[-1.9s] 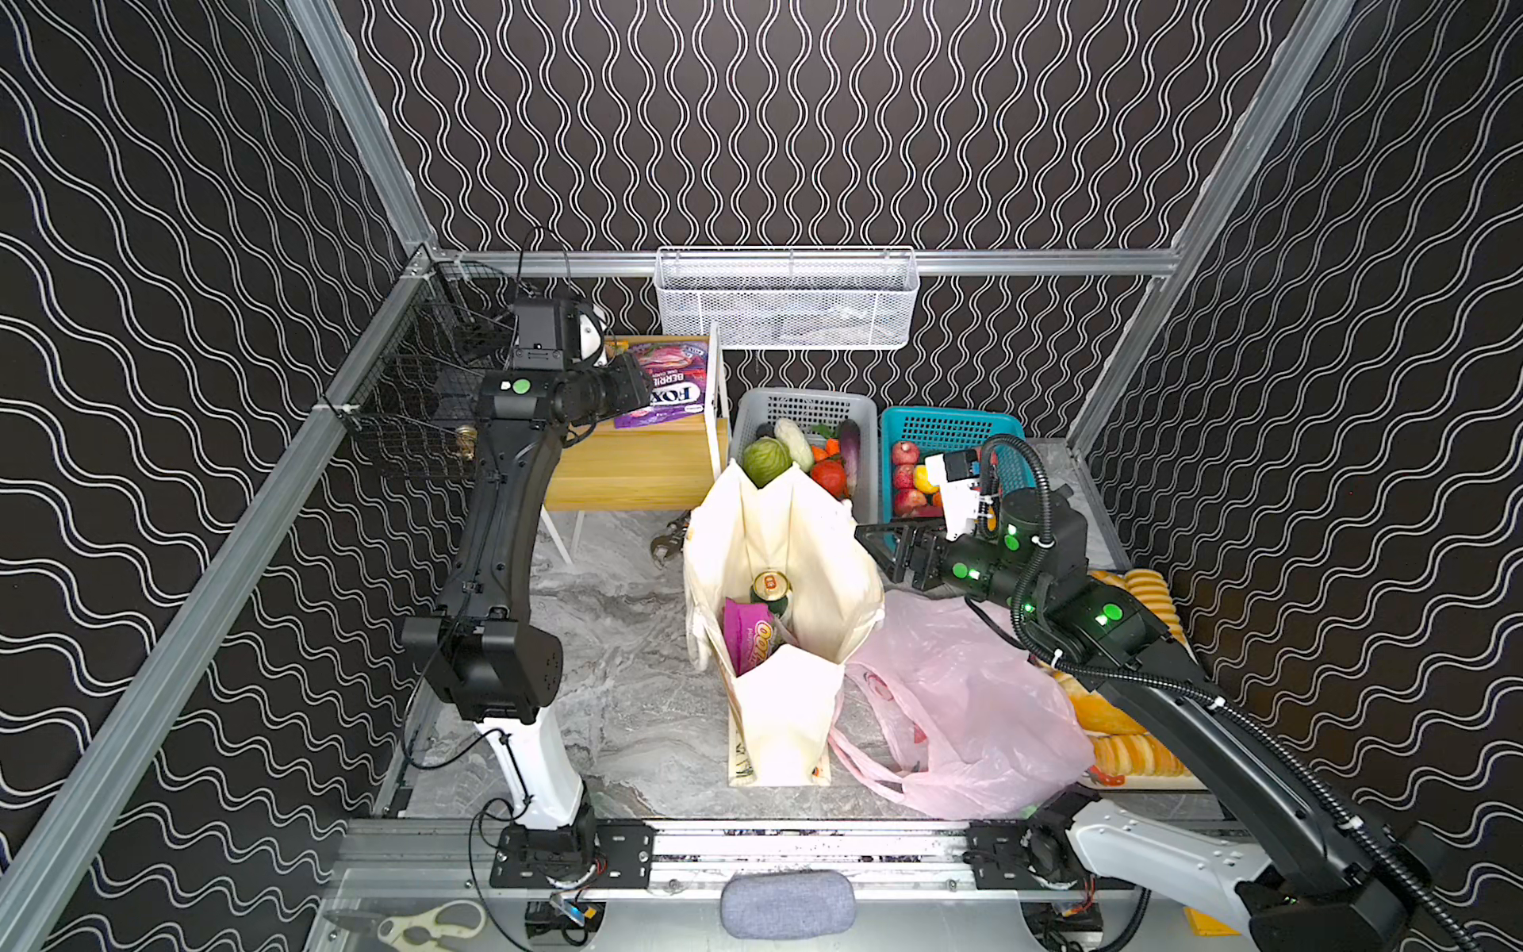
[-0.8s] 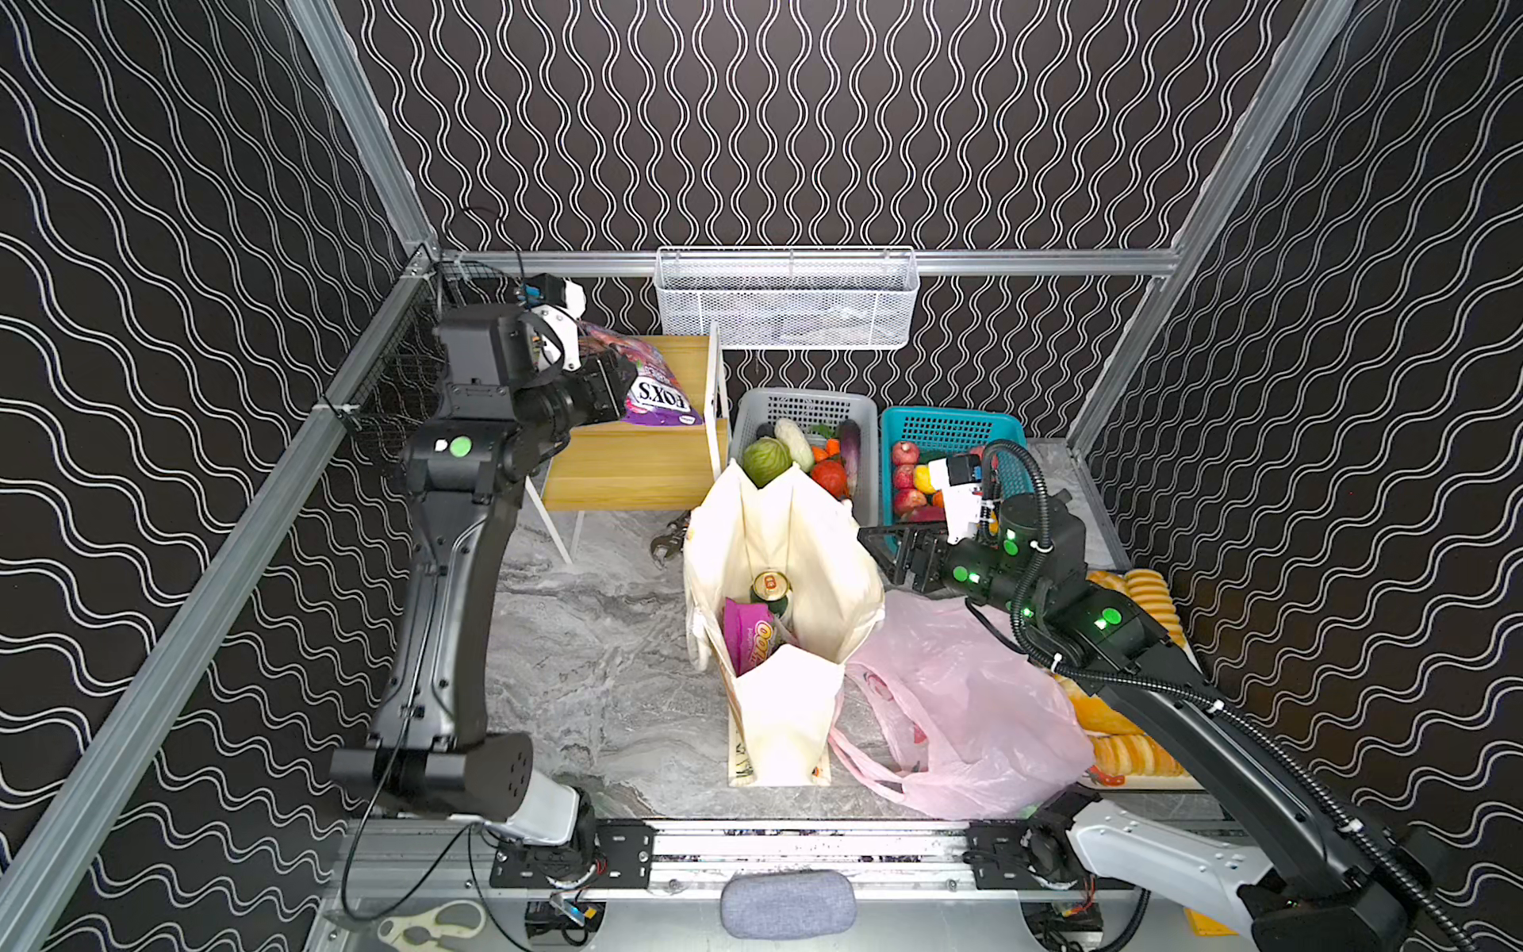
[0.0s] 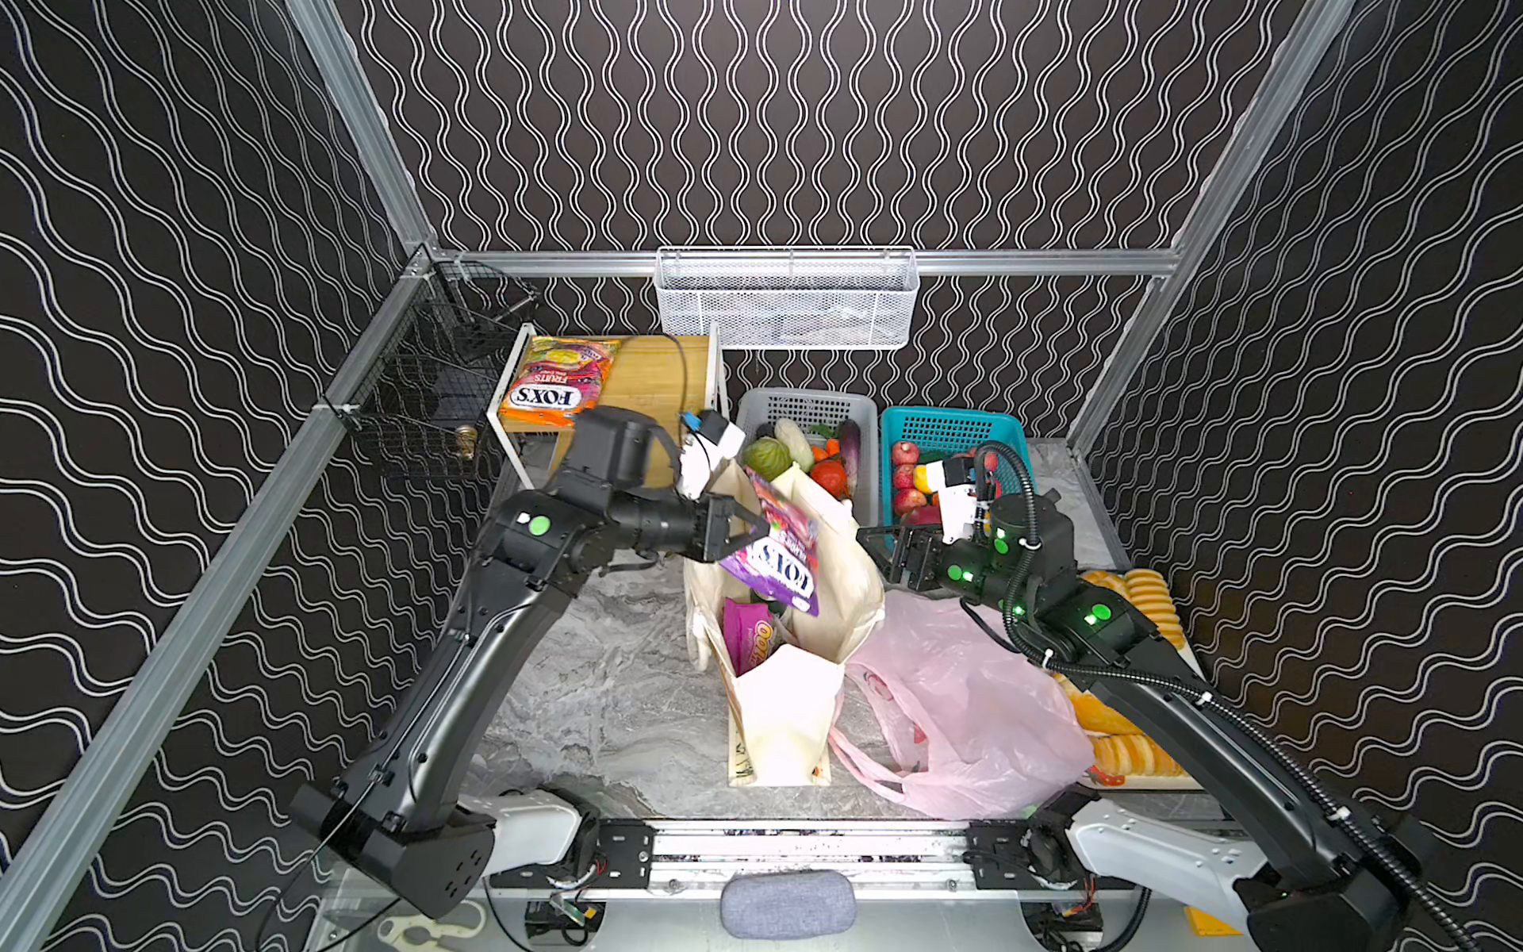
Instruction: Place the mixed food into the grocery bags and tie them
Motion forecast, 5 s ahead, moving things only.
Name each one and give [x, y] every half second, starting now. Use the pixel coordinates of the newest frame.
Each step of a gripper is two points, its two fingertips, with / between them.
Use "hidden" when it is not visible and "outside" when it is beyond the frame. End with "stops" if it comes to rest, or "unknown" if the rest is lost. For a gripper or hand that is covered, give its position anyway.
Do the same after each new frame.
purple Fox's candy packet: [776, 547] [790, 607] [804, 633] [816, 631] [814, 640] [744, 645] [671, 650] [587, 653] [532, 656] [524, 650] [516, 643]
cream tote bag: [781, 619] [781, 619] [785, 619] [790, 619] [785, 619] [709, 621] [630, 623] [543, 619] [483, 620] stops
robot's left gripper: [768, 530]/[768, 530] [791, 583]/[791, 583] [779, 592]/[802, 599] [677, 553]/[727, 561] [707, 576]/[708, 576] [619, 578]/[620, 578] [505, 575]/[506, 575] [431, 565]/[432, 564] [379, 557]/[379, 556] [360, 578]/[386, 558] [309, 554]/[377, 500]
robot's right gripper: [859, 535]/[893, 530] [845, 547]/[878, 540] [837, 554]/[870, 548] [839, 558]/[871, 553] [845, 565]/[845, 565] [777, 586]/[777, 585] [690, 578]/[690, 578] [593, 580]/[594, 580] [546, 575]/[547, 575] [538, 577]/[545, 574] [585, 549]/[611, 530]

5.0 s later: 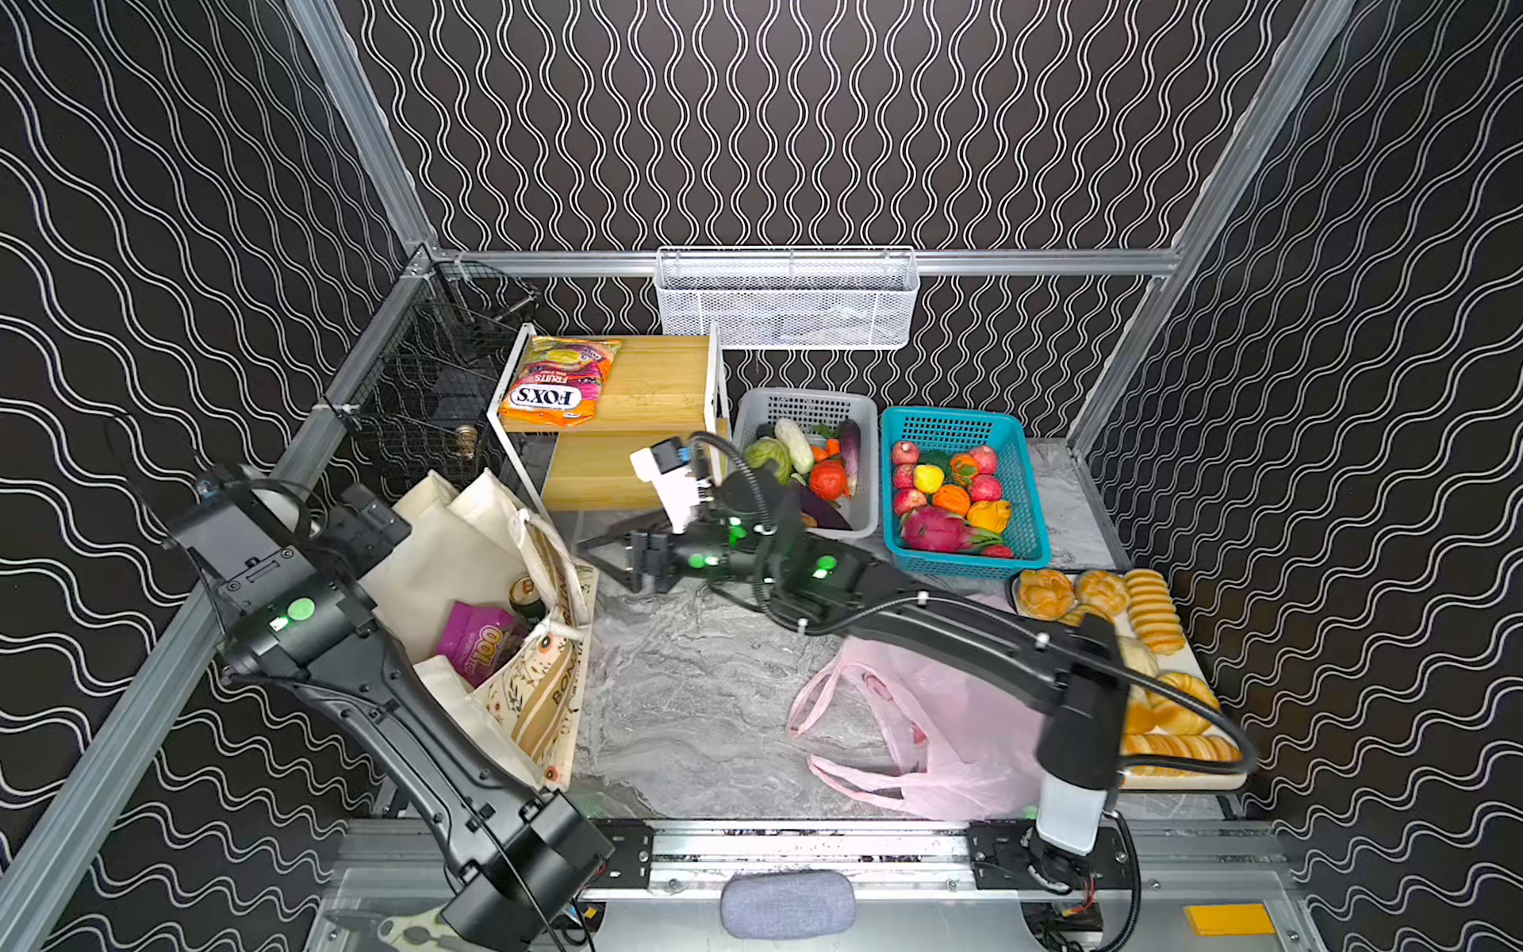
pink plastic bag: [957, 707] [957, 707] [957, 707] [944, 710] [875, 677] [833, 631] [826, 612] [804, 590] [772, 626] [760, 642] [753, 643]
robot's left gripper: [309, 554]/[377, 500] [518, 427]/[550, 407] [788, 537]/[825, 548] [807, 611]/[849, 627] [691, 555]/[748, 562] [686, 586]/[739, 589] [758, 605]/[798, 603] [735, 558]/[735, 558] [738, 567]/[738, 567] [756, 573]/[756, 573] [756, 584]/[756, 584]
robot's right gripper: [584, 549]/[611, 530] [814, 514]/[854, 504] [896, 600]/[933, 603] [889, 716]/[919, 711] [852, 643]/[852, 643] [854, 598]/[854, 598] [843, 593]/[843, 593] [854, 562]/[854, 562] [843, 563]/[861, 565] [946, 510]/[979, 525] [945, 505]/[976, 533]

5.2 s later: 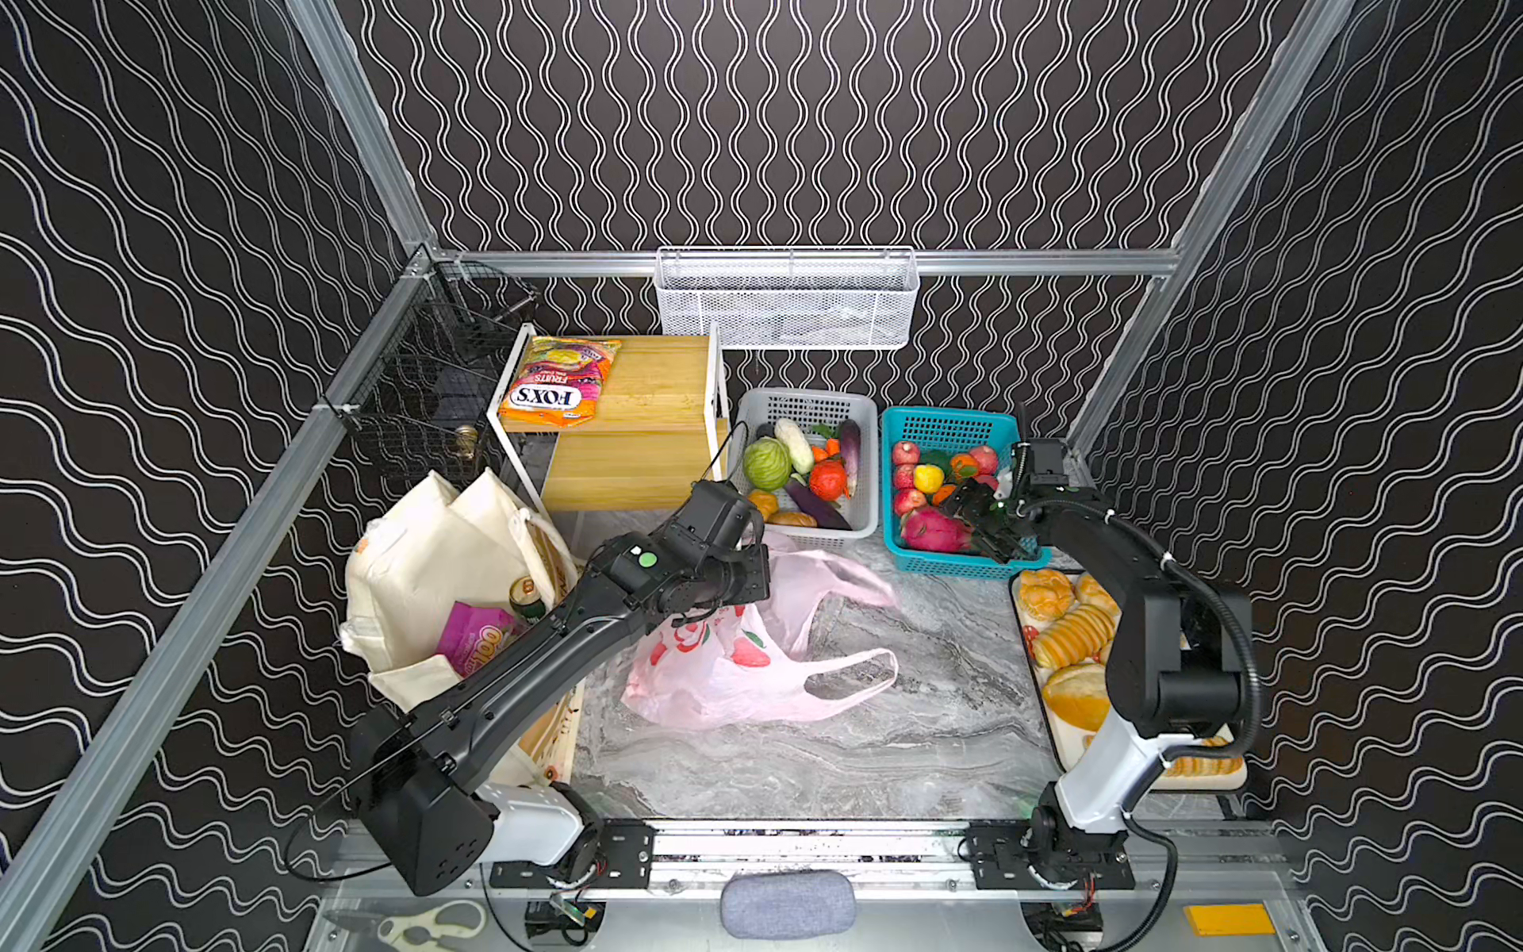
pink plastic bag: [750, 643] [766, 633] [766, 633] [766, 633] [766, 633] [772, 630] [776, 625] [784, 621] stops
pink dragon fruit: [942, 531] [931, 527] [929, 523] [943, 527] [945, 557] [890, 620] [870, 605] [877, 583] [914, 594] [927, 572] [889, 569]
robot's left gripper: [760, 577]/[760, 577] [764, 572]/[764, 572] [763, 569]/[763, 569] [762, 567]/[763, 566] [765, 565]/[765, 565] [773, 564]/[773, 564] [794, 564]/[794, 564] [813, 556]/[813, 555] [792, 547]/[792, 547] stops
robot's right gripper: [937, 508]/[971, 538] [914, 511]/[953, 540] [915, 515]/[947, 538] [929, 500]/[965, 522] [933, 546]/[967, 564] [874, 633]/[905, 635] [846, 625]/[873, 610] [842, 598]/[873, 574] [888, 610]/[923, 589] [899, 603]/[934, 566] [848, 596]/[880, 554]

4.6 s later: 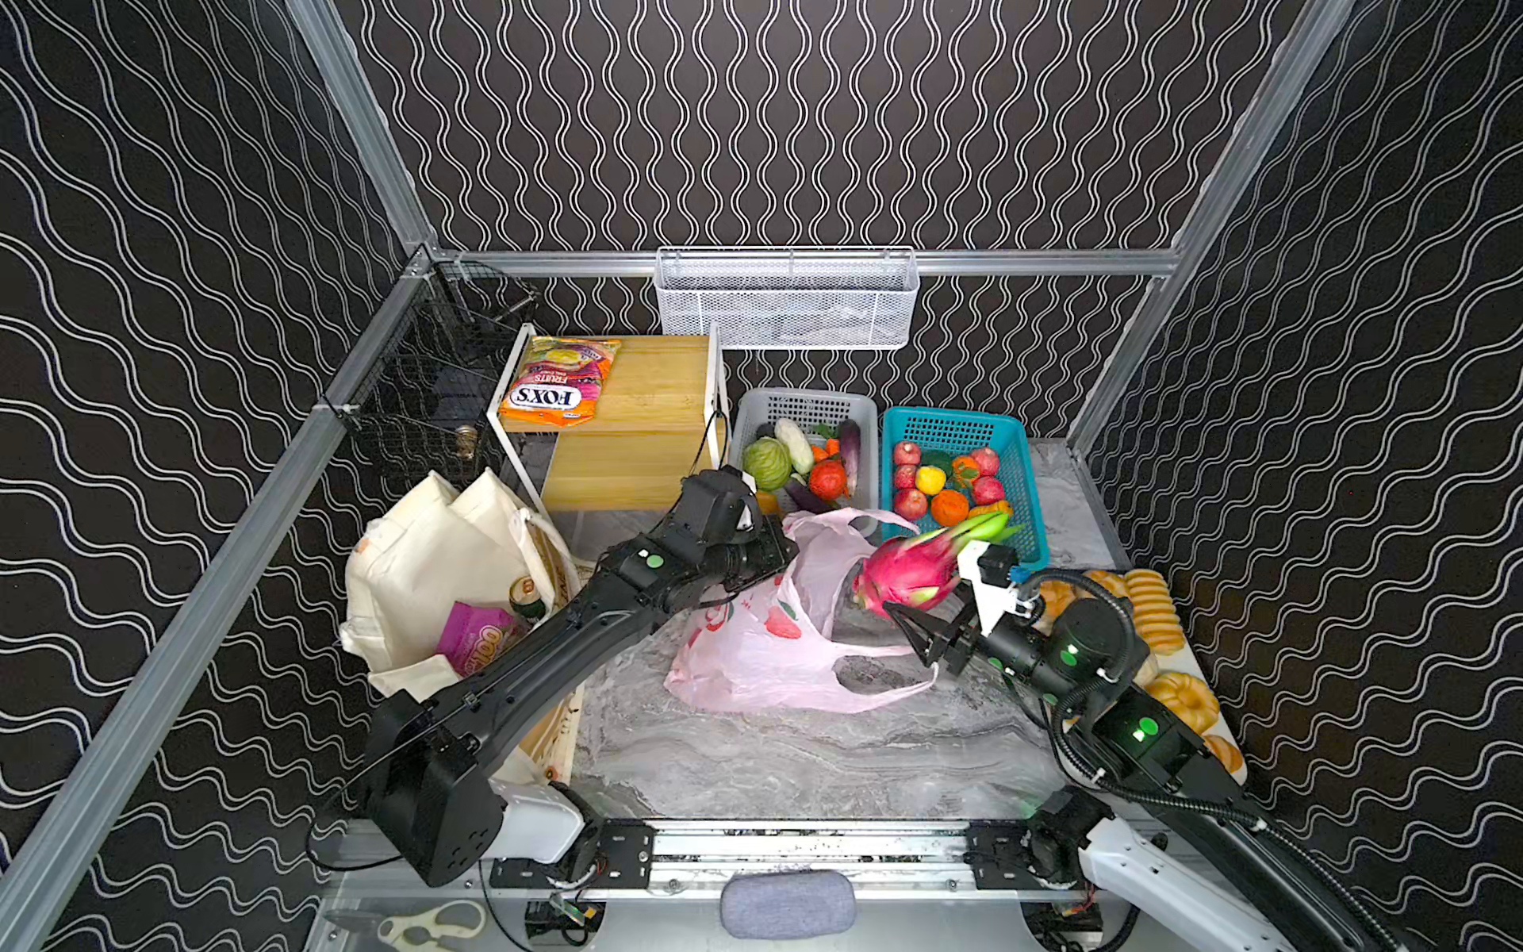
pink dragon fruit: [923, 566] [880, 569] [849, 571] [828, 590] [810, 627] [814, 647] [811, 643] [811, 643] [811, 643] hidden hidden
robot's left gripper: [796, 548]/[796, 547] [805, 544]/[805, 544] [825, 532]/[825, 532] [822, 527]/[823, 527] [817, 527]/[817, 527] [794, 537]/[794, 537] [786, 535]/[786, 535] [785, 534]/[785, 534] [786, 533]/[786, 533] [785, 532]/[785, 532] [748, 517]/[748, 517]
robot's right gripper: [888, 601]/[923, 561] [844, 598]/[876, 558] [816, 619]/[838, 576] [810, 616]/[839, 567] [814, 617]/[843, 565] [854, 603]/[886, 539] [965, 587]/[997, 596] [882, 655]/[892, 665] [847, 667]/[855, 673] [840, 643]/[840, 643] [871, 535]/[871, 535]

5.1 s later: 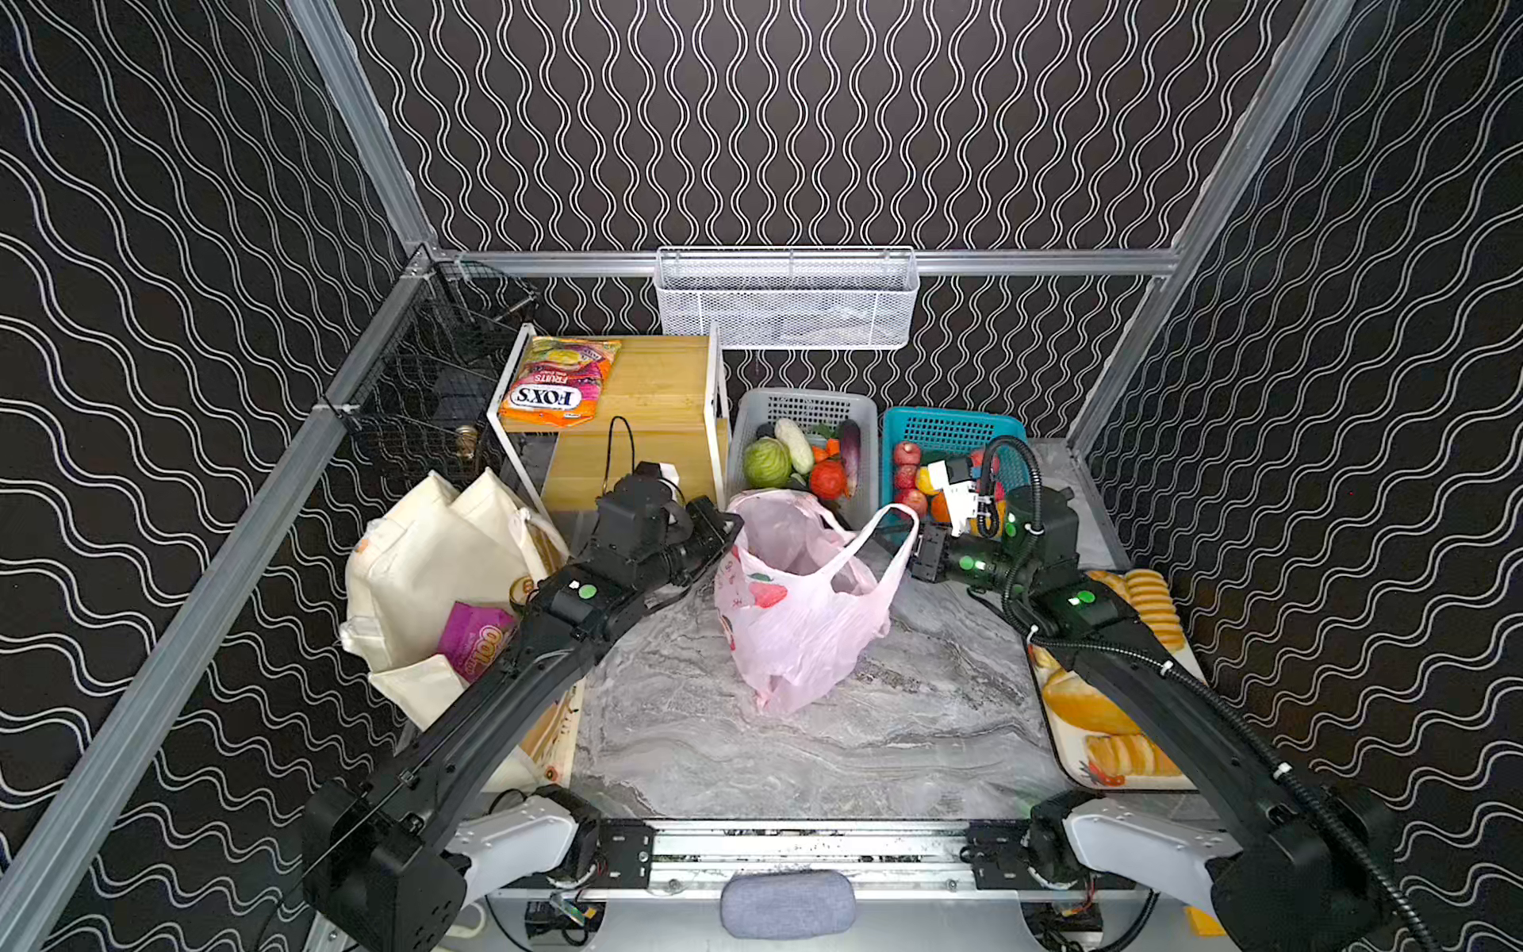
yellow-orange pear: [988, 519] [988, 519] hidden hidden hidden hidden [990, 521] [990, 518] [994, 494] [960, 484] hidden
robot's left gripper: [741, 520]/[741, 519] [723, 534]/[723, 534] [734, 520]/[734, 520] [694, 516]/[694, 516] [756, 527]/[756, 526] [760, 526]/[760, 526] stops
robot's right gripper: [874, 534]/[874, 534] [863, 576]/[882, 578] [855, 564]/[856, 564] [837, 567]/[837, 567] [895, 553]/[916, 557] [967, 504]/[1000, 521] [980, 509]/[1013, 528] [984, 499]/[1012, 518] [995, 484]/[1009, 492] [969, 469]/[981, 476] [891, 523]/[900, 523]

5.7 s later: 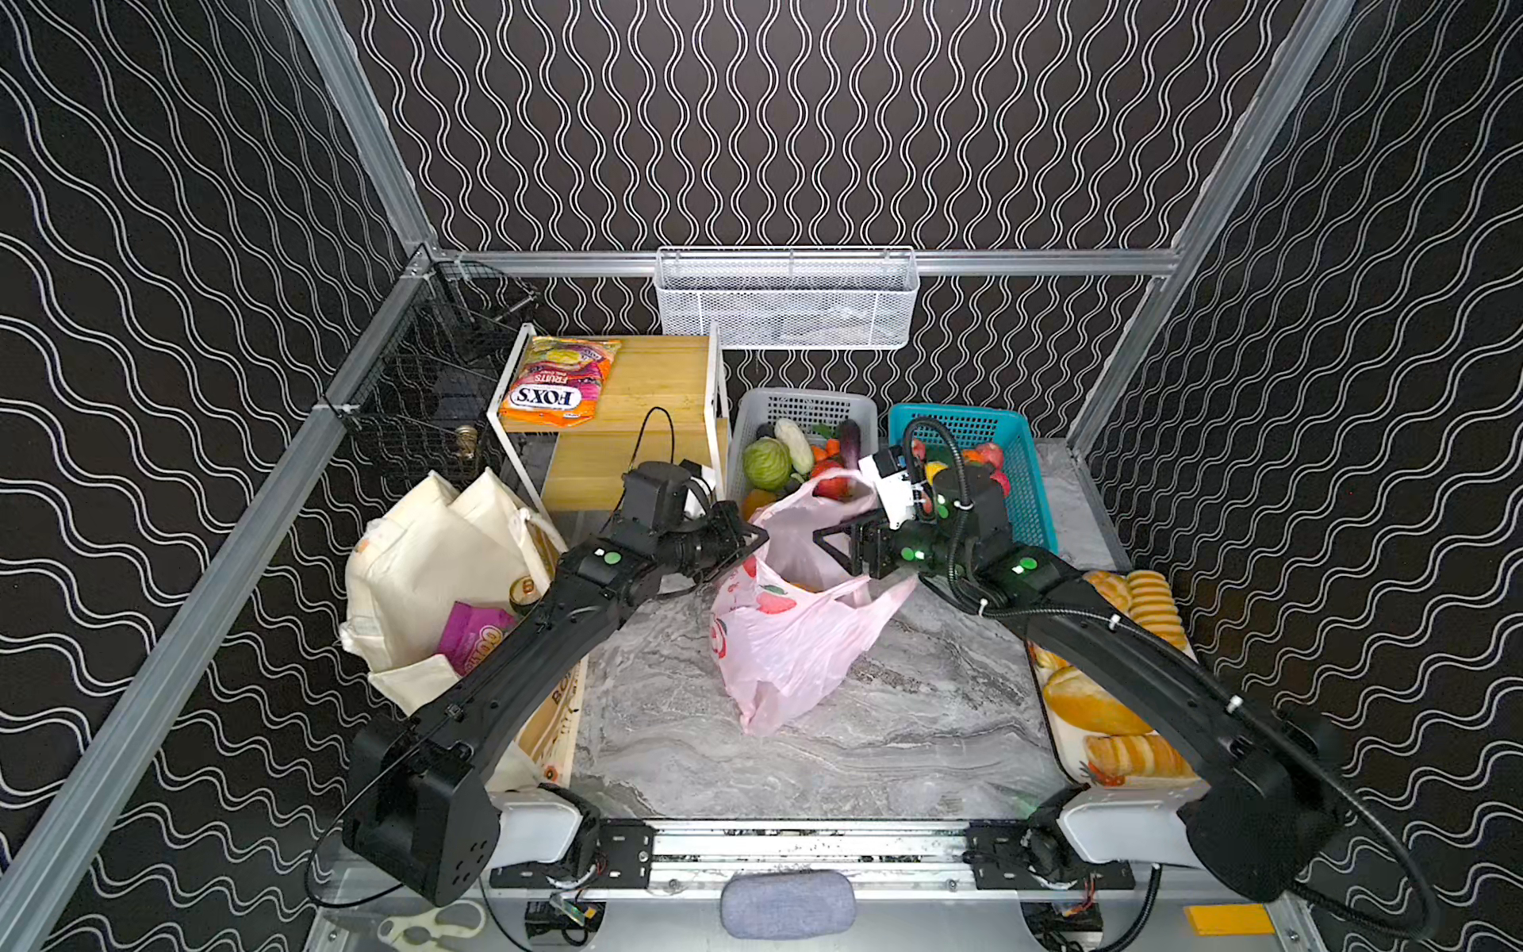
yellow lemon: [935, 476] [935, 476] [935, 476] [935, 476] hidden hidden hidden hidden [967, 543] stops
red apple: hidden hidden [916, 500] [916, 500] [916, 502] [917, 507] [919, 533] stops
robot's right gripper: [815, 537]/[843, 521] [897, 539]/[942, 512] [1001, 487]/[1051, 496] [935, 466]/[979, 475] [911, 475]/[954, 477] [919, 475]/[941, 474] [924, 477]/[950, 478] [926, 482]/[962, 484] [948, 494]/[995, 500] [950, 524]/[986, 533] [944, 507]/[973, 515]

